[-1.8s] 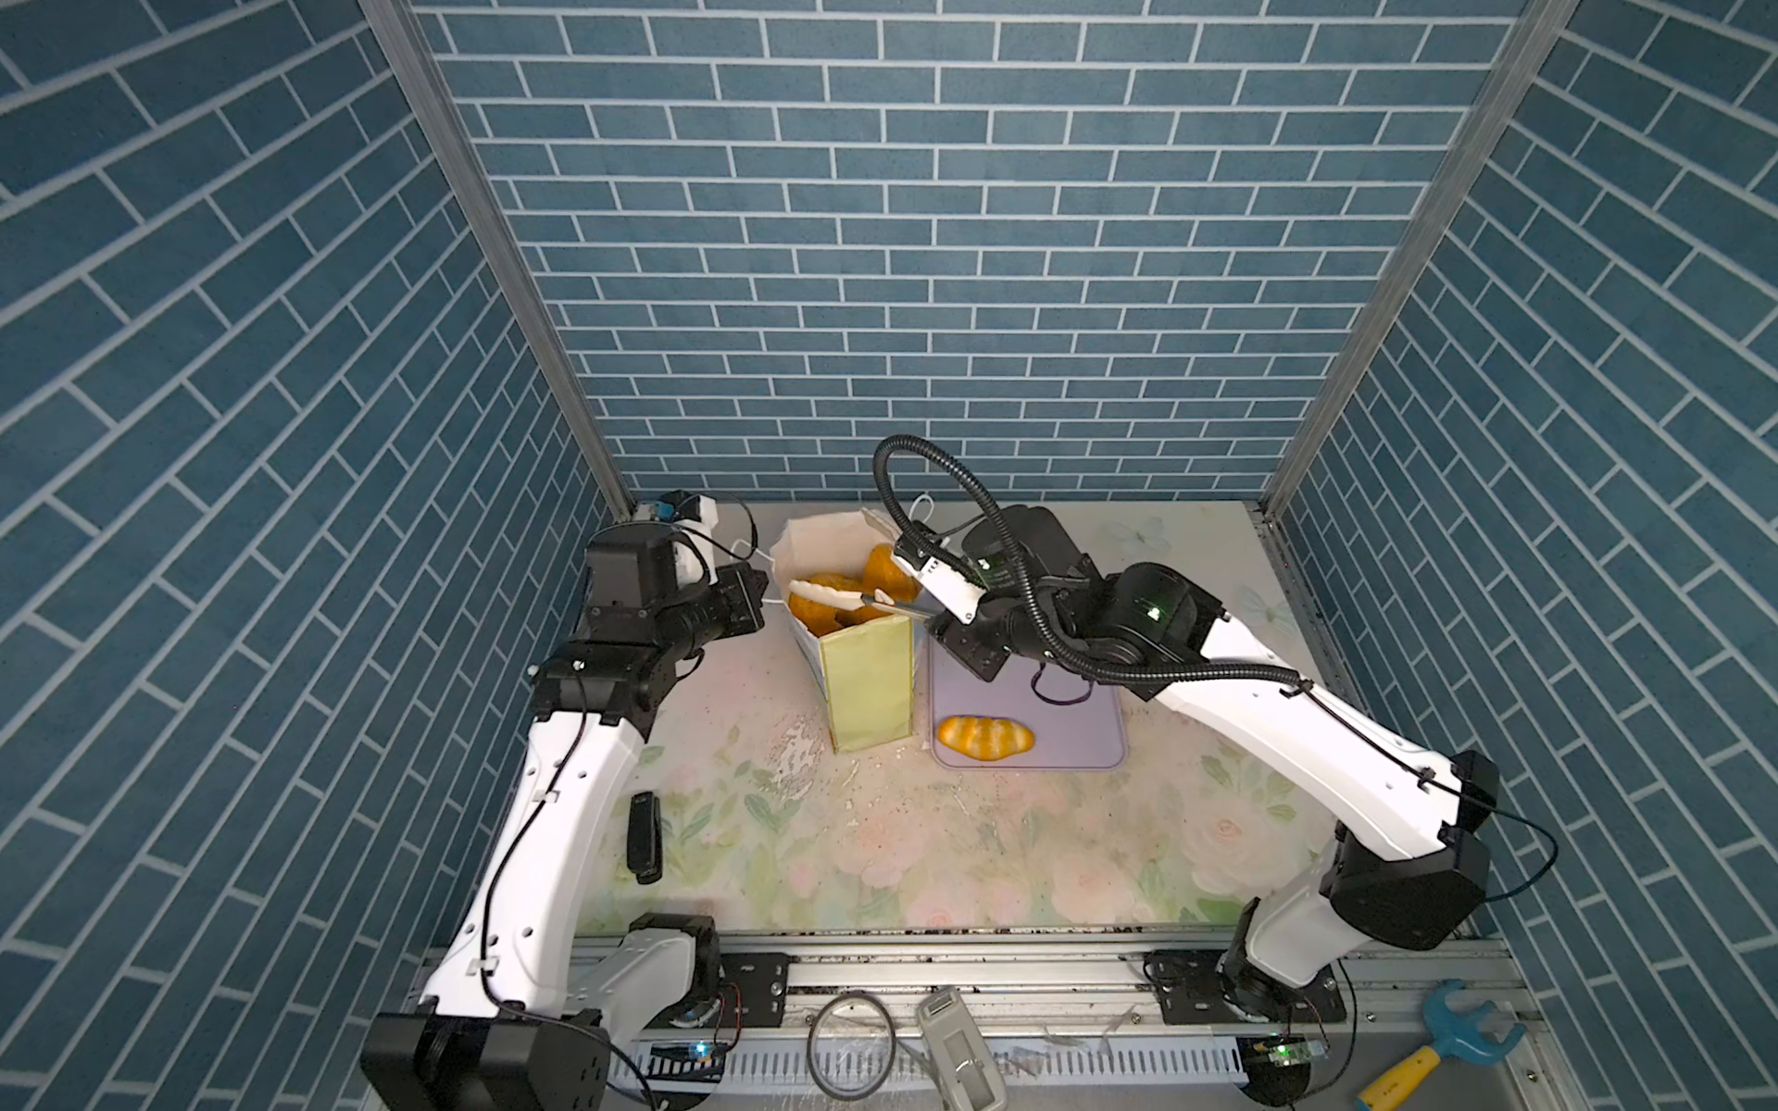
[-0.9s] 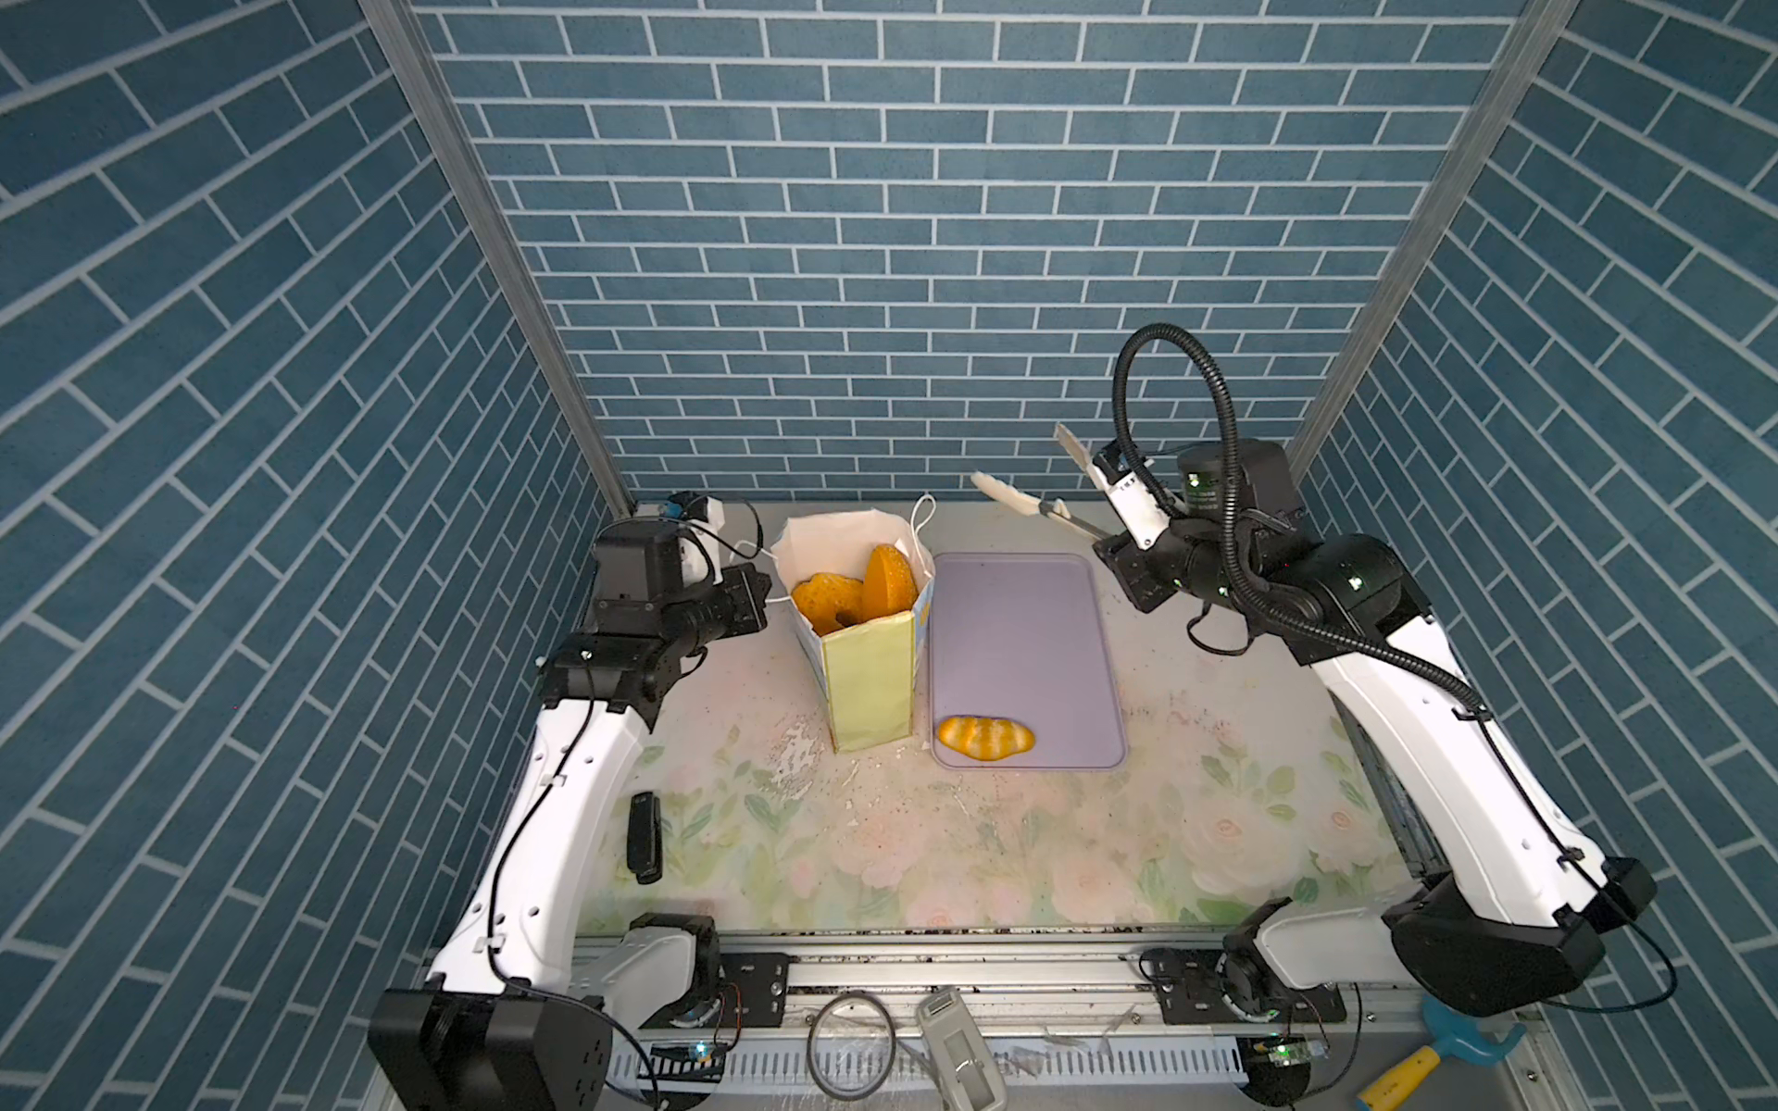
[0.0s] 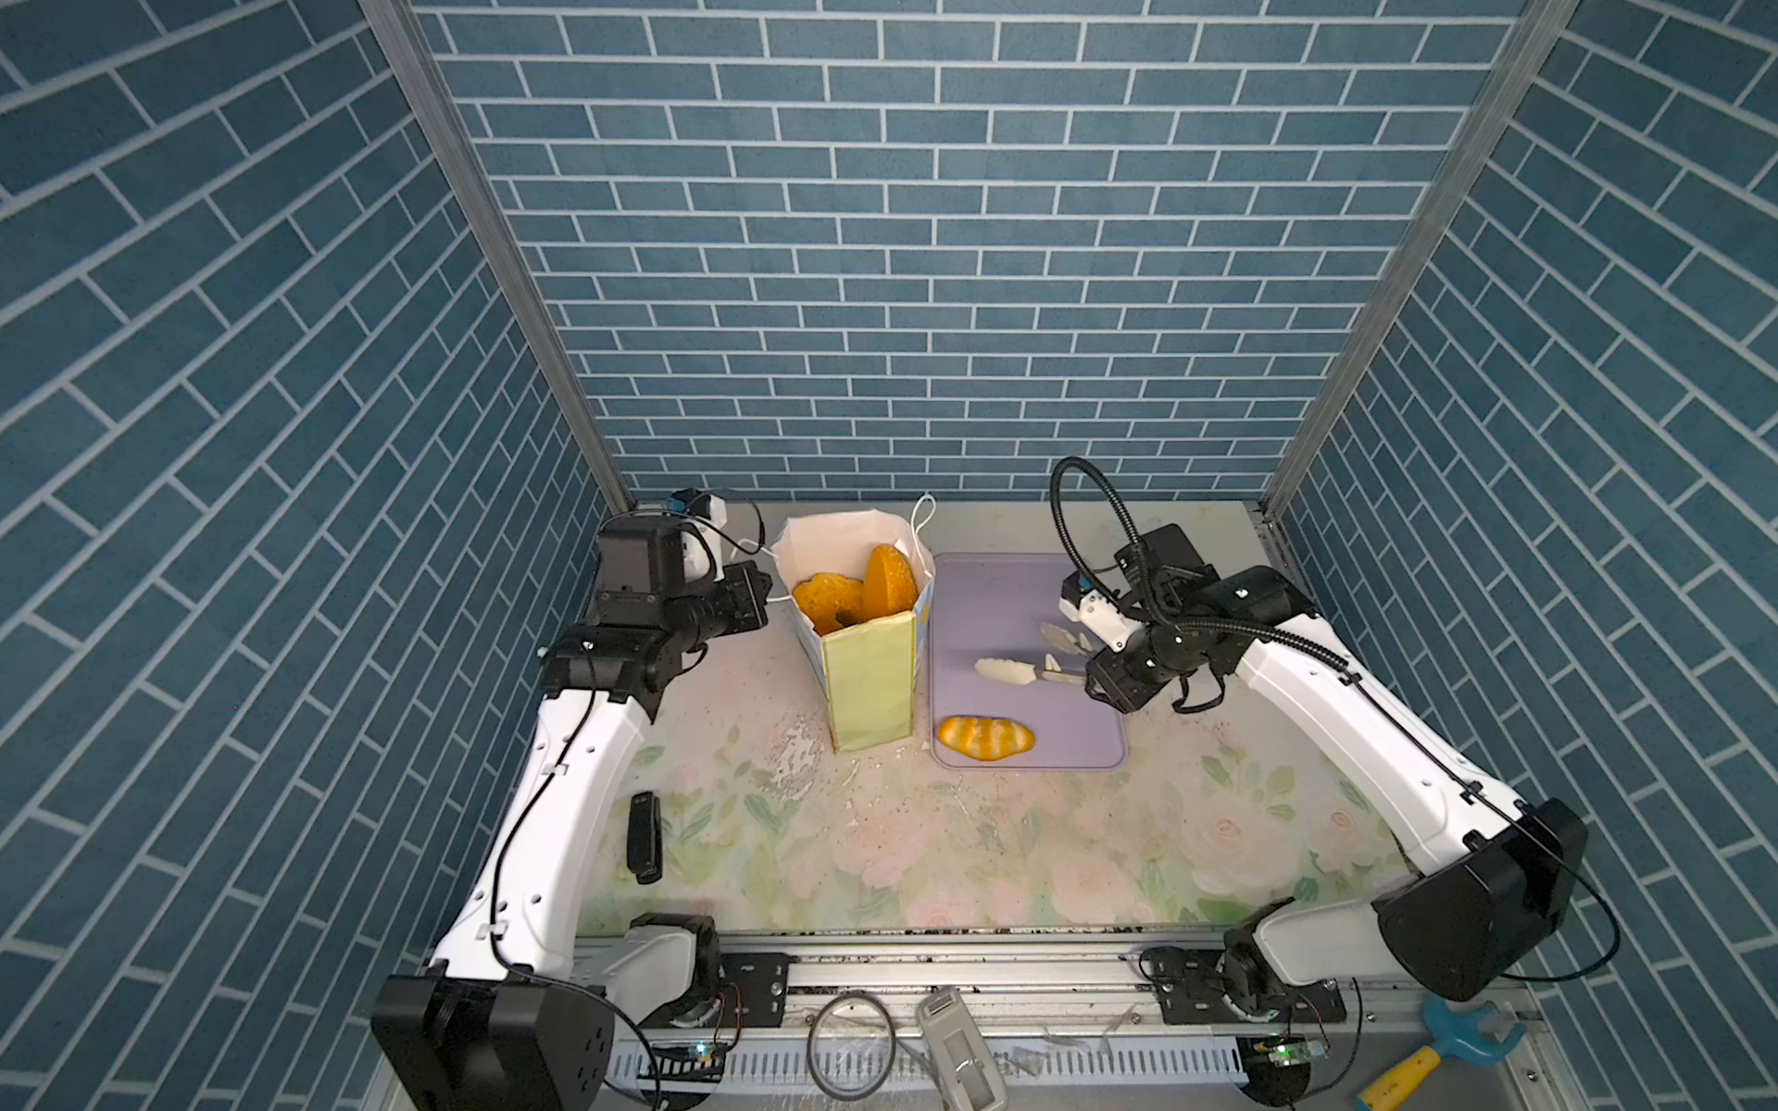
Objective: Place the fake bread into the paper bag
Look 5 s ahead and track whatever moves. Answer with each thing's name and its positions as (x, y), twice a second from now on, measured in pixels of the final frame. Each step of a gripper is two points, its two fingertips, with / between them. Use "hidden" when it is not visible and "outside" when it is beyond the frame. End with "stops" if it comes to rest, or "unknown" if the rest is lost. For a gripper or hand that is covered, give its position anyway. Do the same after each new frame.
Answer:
striped bread loaf: (983, 736) (983, 736) (995, 719) (1015, 692) (1026, 682) (1026, 680) (1025, 680) (1028, 680) (1037, 669) (1041, 667) (1046, 633)
white-tipped tongs: (1053, 661) (1035, 699) (1038, 707) (1055, 697) (1056, 690) (1058, 693) (1056, 692) (1056, 689) (1067, 680) (1072, 675) (1077, 646)
robot's right gripper: (1090, 693)/(1114, 671) (1069, 719)/(1092, 696) (1077, 758)/(1098, 732) (1089, 729)/(1114, 706) (1094, 705)/(1120, 680) (1092, 716)/(1116, 690) (1093, 712)/(1116, 687) (1093, 707)/(1115, 683) (1099, 706)/(1116, 690) (1097, 698)/(1113, 685) (1103, 675)/(1120, 664)

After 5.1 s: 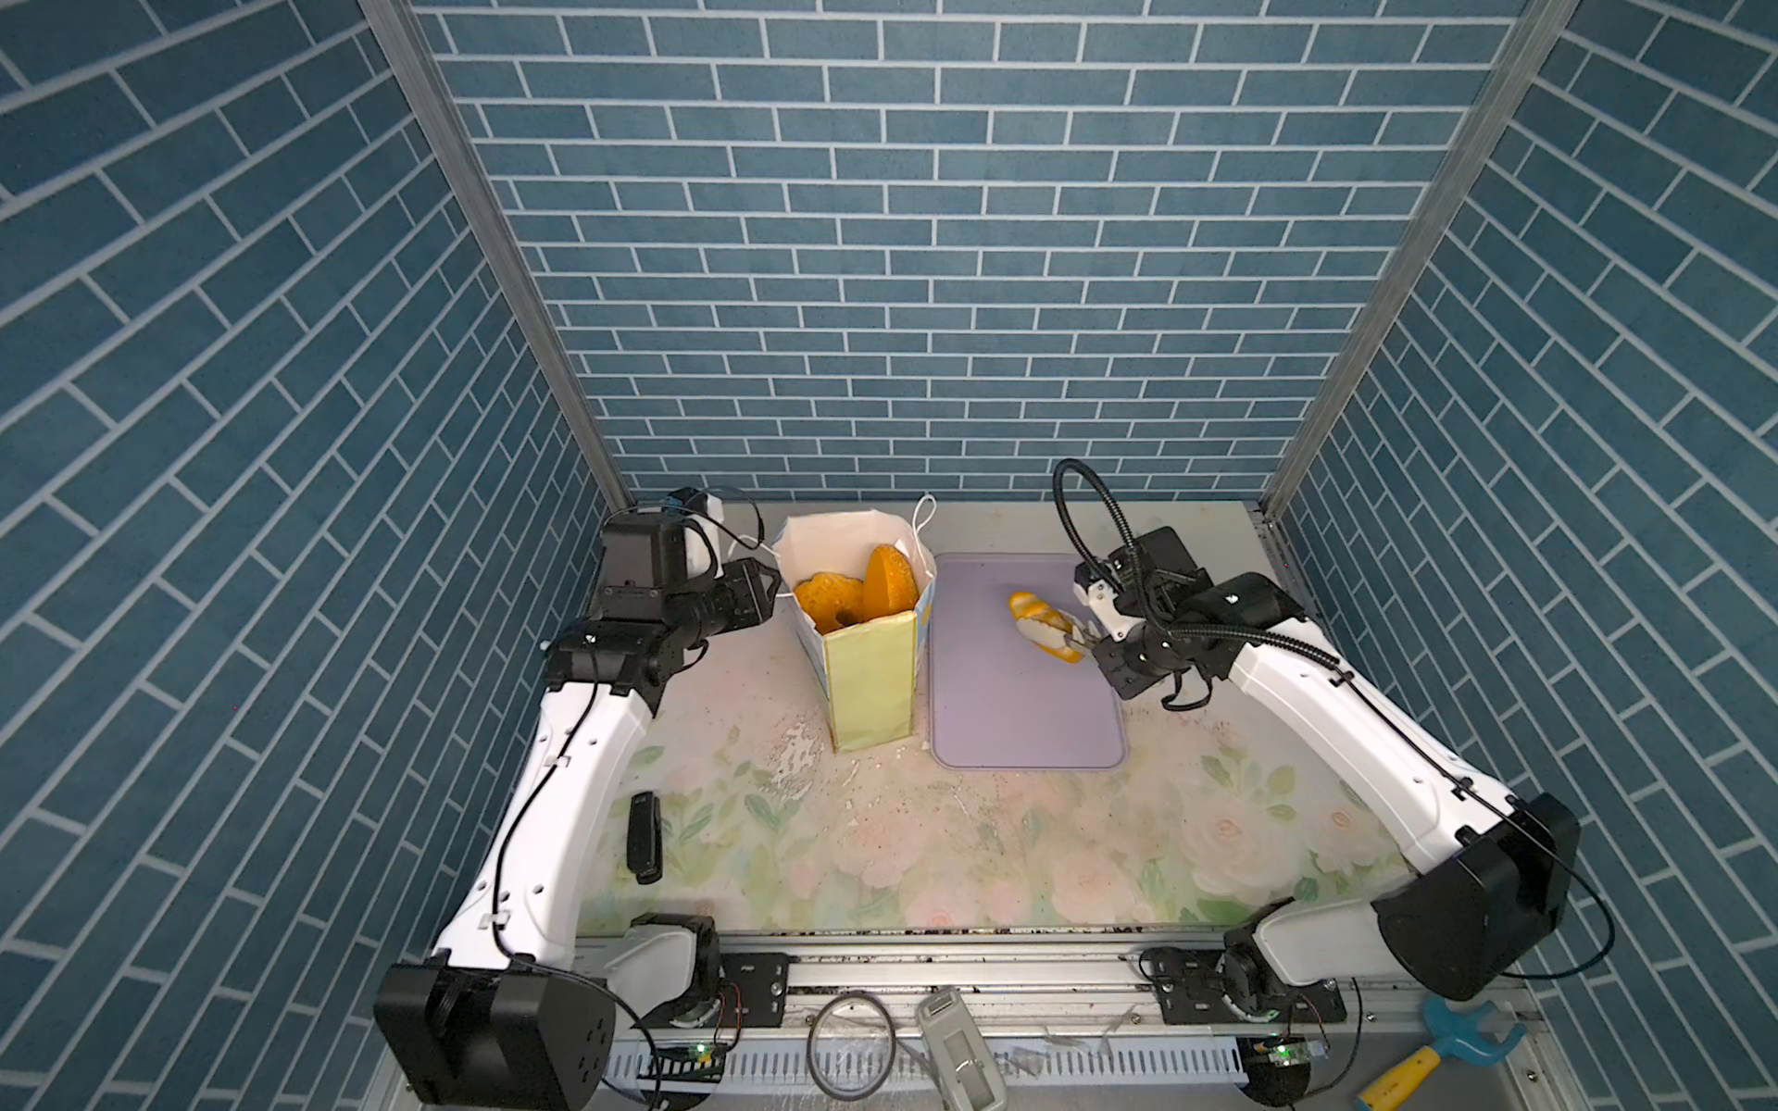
striped bread loaf: (1047, 625) (1052, 565) (990, 468) (885, 475) (837, 541) (838, 594) stops
white-tipped tongs: (1078, 639) (1087, 588) (1040, 509) (943, 514) (893, 567) (894, 588) (916, 527) (1026, 482) (1171, 521) (1218, 598) (1185, 643)
robot's left gripper: (752, 582)/(778, 576) (746, 580)/(778, 573) (750, 581)/(782, 574) (763, 580)/(785, 575) (768, 579)/(780, 577) (769, 580)/(780, 577) (746, 578)/(778, 573) (657, 559)/(702, 551) (631, 621)/(671, 604) (642, 629)/(679, 612) (651, 633)/(687, 616)
robot's right gripper: (1106, 669)/(1123, 658) (1118, 638)/(1138, 628) (1089, 546)/(1110, 534) (986, 549)/(1003, 531) (941, 599)/(955, 580) (937, 621)/(959, 589) (942, 586)/(962, 559) (1058, 509)/(1088, 491) (1185, 566)/(1216, 562) (1198, 651)/(1225, 652) (1174, 697)/(1206, 700)

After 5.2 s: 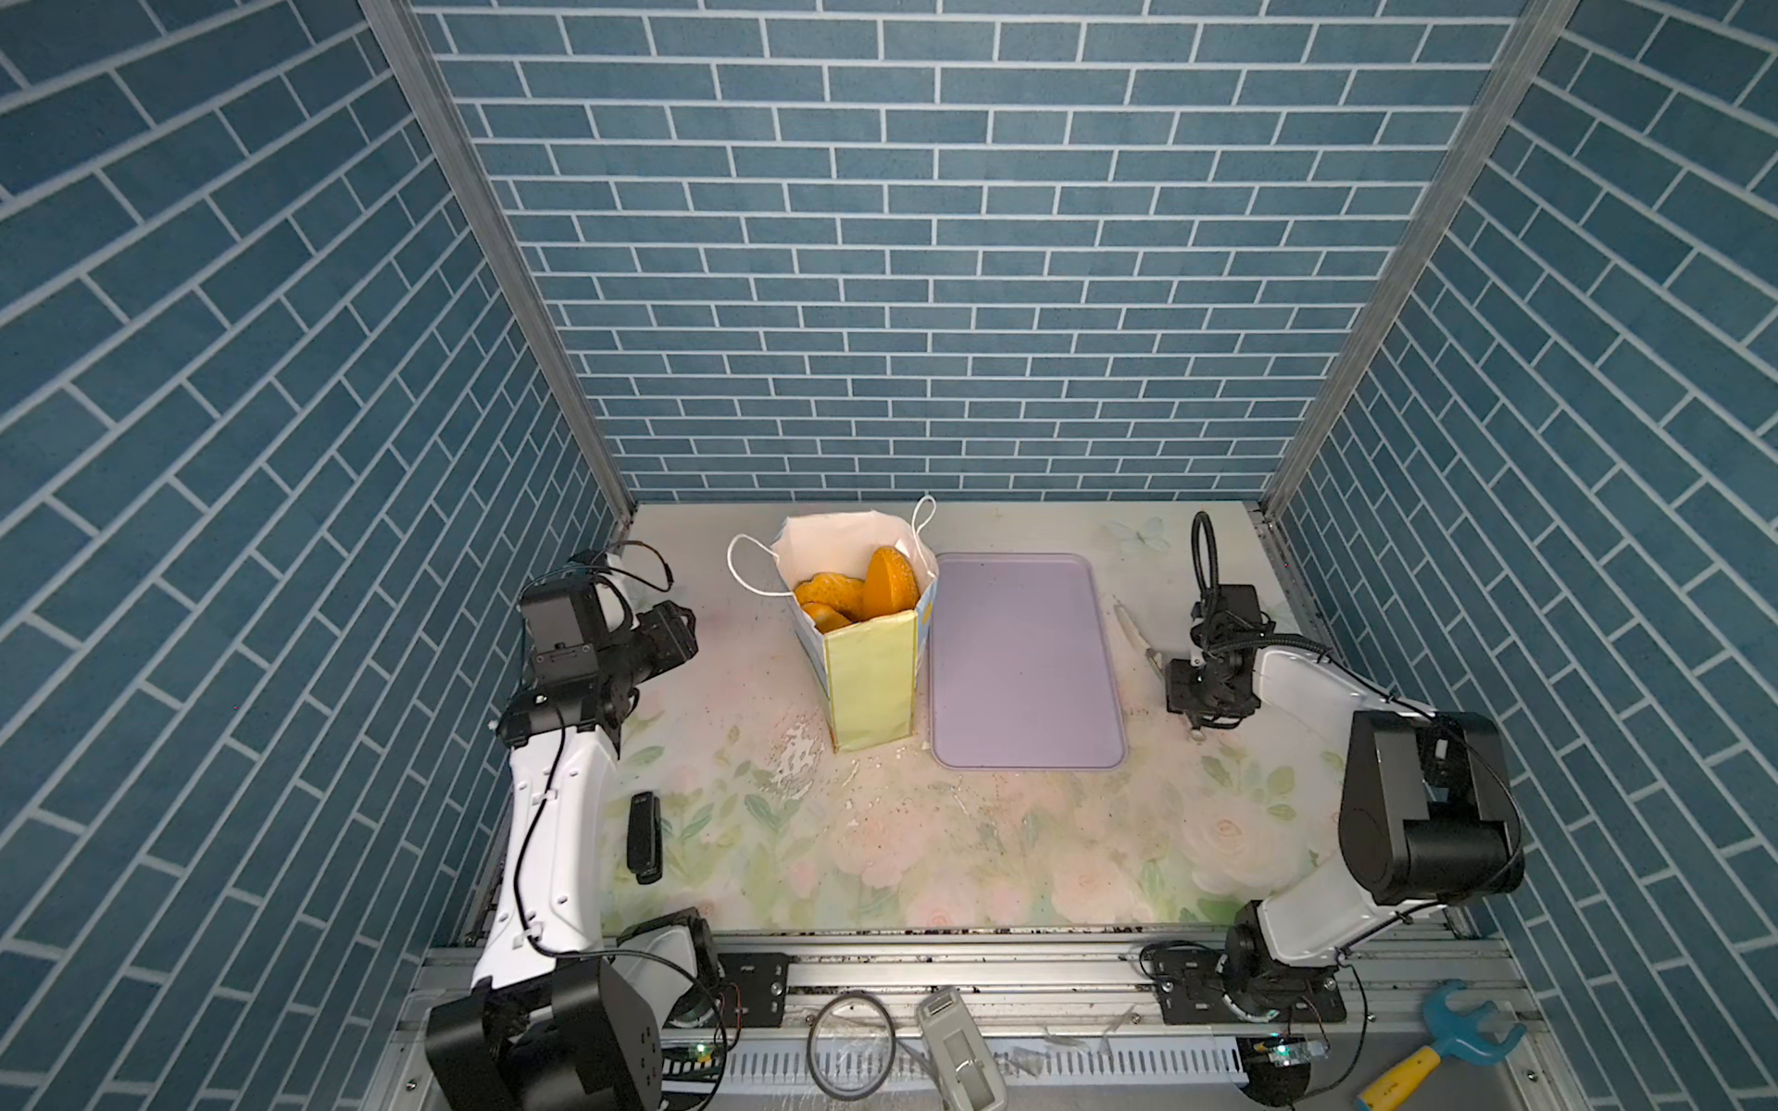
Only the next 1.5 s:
robot's left gripper: (654, 632)/(690, 615) (663, 645)/(698, 630) (690, 648)/(739, 642) (691, 673)/(746, 670)
robot's right gripper: (1170, 698)/(1207, 702) (1190, 665)/(1261, 675) (1187, 670)/(1253, 682) (1196, 652)/(1263, 666)

